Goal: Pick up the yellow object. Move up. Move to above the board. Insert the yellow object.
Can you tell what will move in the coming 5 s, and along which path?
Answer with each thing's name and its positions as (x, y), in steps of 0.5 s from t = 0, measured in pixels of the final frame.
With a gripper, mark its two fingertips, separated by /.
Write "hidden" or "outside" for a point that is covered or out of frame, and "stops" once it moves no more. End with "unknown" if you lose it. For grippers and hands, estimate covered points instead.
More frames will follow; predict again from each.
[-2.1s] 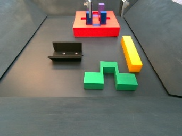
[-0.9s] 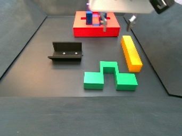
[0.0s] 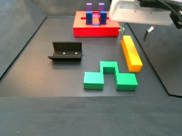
yellow bar: (132, 53) (132, 53) (132, 53) (132, 53) (131, 53) (131, 53) (130, 52) (130, 50) (134, 41) (144, 16) hidden
gripper: (122, 38)/(143, 41) (124, 40)/(145, 43) (121, 44)/(142, 46) (120, 48)/(139, 51) (120, 52)/(139, 54) (124, 52)/(133, 53) (123, 51)/(132, 52) (124, 50)/(132, 51) (126, 43)/(135, 44) (134, 16)/(145, 17) outside

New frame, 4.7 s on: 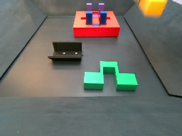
yellow bar: (151, 2) hidden hidden hidden hidden hidden (87, 4) (89, 4) (93, 2) (95, 1) (96, 3)
gripper: outside outside outside outside outside outside outside (85, 6)/(92, 6) (89, 2)/(96, 3) (91, 1)/(98, 1) (92, 4)/(99, 4)

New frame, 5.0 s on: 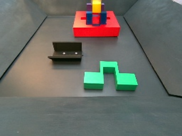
yellow bar: (96, 3) (97, 3) (96, 4) (96, 5) (98, 5) (96, 5) (96, 8) (95, 10) (95, 12) (96, 14) (96, 14)
gripper: (92, 4)/(99, 4) (92, 5)/(99, 5) (92, 5)/(99, 5) (91, 6)/(98, 6) (93, 7)/(100, 7) (92, 6)/(99, 6) (92, 9)/(99, 9) (91, 11)/(98, 11) (91, 13)/(98, 13) (92, 15)/(99, 15) (92, 15)/(99, 15)

